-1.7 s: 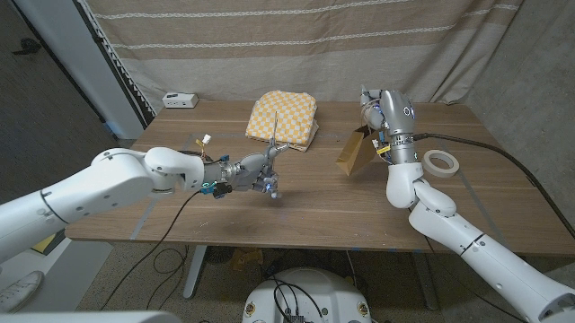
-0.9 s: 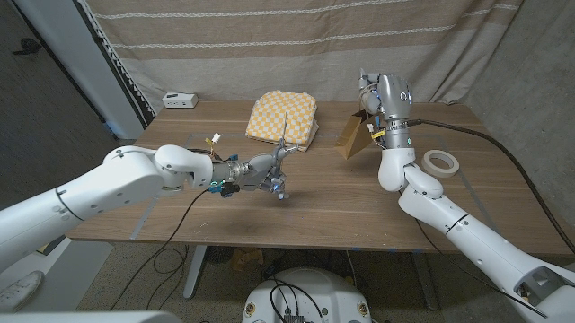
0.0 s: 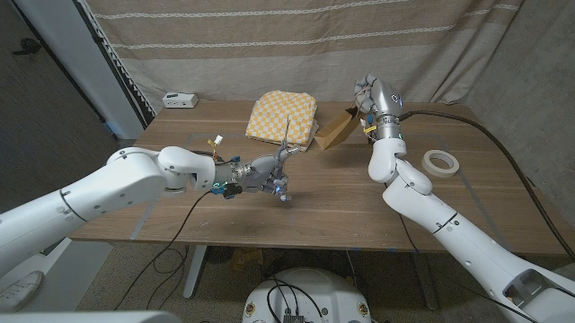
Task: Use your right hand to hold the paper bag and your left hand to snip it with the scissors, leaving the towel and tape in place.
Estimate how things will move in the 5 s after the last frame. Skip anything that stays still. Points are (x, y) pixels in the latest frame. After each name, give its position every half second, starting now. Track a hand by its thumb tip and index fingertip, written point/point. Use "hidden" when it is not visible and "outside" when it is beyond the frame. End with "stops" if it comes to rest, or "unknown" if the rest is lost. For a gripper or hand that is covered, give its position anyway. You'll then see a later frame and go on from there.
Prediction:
brown paper bag: (339, 128) (341, 126) (342, 123) (340, 119) (340, 115) (339, 112) (345, 122) (352, 133) (359, 143) (359, 146) (360, 150)
right robot hand: (360, 100)/(357, 86) (364, 103)/(365, 90) (368, 106)/(372, 93) (370, 108)/(376, 95) (370, 109)/(376, 96) (369, 109)/(376, 98) (370, 108)/(377, 99) (371, 109)/(377, 99) (372, 111)/(377, 99) (371, 110)/(375, 97) (369, 114)/(372, 103)

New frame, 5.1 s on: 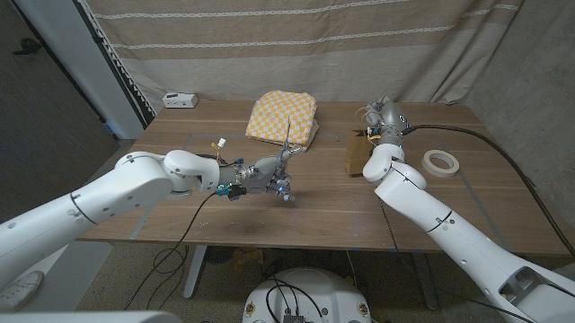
right robot hand: (368, 115)/(371, 104) (365, 118)/(367, 109) (366, 117)/(367, 112) (366, 111)/(364, 106) (366, 112)/(365, 108) (367, 114)/(366, 110) (368, 120)/(371, 121) (370, 127)/(374, 137) (369, 130)/(373, 144) (366, 133)/(369, 138) (364, 136)/(365, 131)

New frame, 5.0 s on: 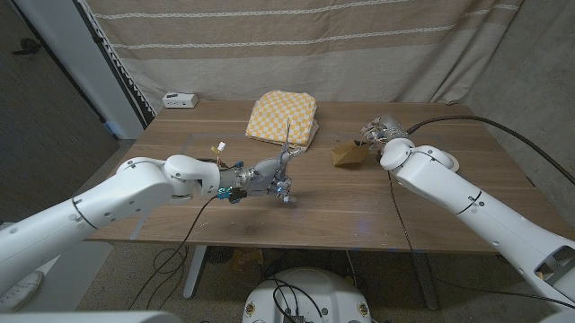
brown paper bag: (352, 153) (350, 136) (348, 119) (346, 103) (338, 99) (329, 99) stops
scissors: (286, 151) (290, 150) (294, 149) (298, 149) (304, 148) (309, 146) (314, 144) (315, 143) (316, 141) stops
left robot hand: (286, 144)/(301, 151) (291, 142)/(307, 150) (296, 140)/(313, 149) (301, 138)/(319, 149) (307, 138)/(324, 148) (312, 137)/(329, 149) (316, 137)/(332, 149) (317, 136)/(333, 147) stops
right robot hand: (364, 136)/(365, 131) (364, 125)/(365, 116) (365, 114)/(366, 100) (364, 104)/(365, 86) (357, 101)/(357, 84) (351, 99)/(349, 83) stops

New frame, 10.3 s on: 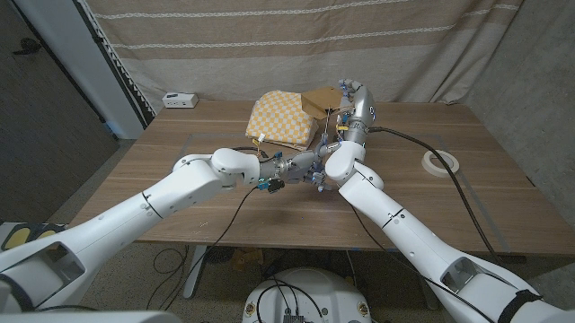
brown paper bag: (322, 101) (328, 100) (329, 100) (329, 100) (330, 100) (330, 99) (330, 98) (329, 97) (330, 95) (331, 96) (333, 99)
scissors: (324, 140) (318, 136) (317, 135) (317, 134) (316, 133) (315, 131) stops
left robot hand: (324, 135)/(341, 144) (319, 131)/(334, 140) (318, 130)/(334, 138) (317, 128)/(333, 135) (317, 127)/(333, 133) (316, 125)/(331, 131) (316, 124)/(330, 130) stops

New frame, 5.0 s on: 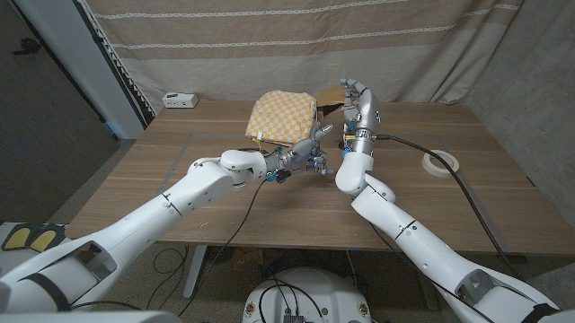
brown paper bag: (333, 99) (334, 99) (334, 98) (336, 95) (337, 91) (335, 88) (332, 87) (327, 86) (324, 87) stops
left robot hand: (317, 122)/(332, 127) (318, 122)/(333, 127) (318, 122)/(333, 127) (319, 122)/(334, 130) (322, 122)/(337, 136) (325, 121)/(342, 143) (324, 121)/(340, 143) (320, 121)/(335, 141) (315, 122)/(330, 141) (314, 121)/(327, 136) (315, 121)/(328, 135)

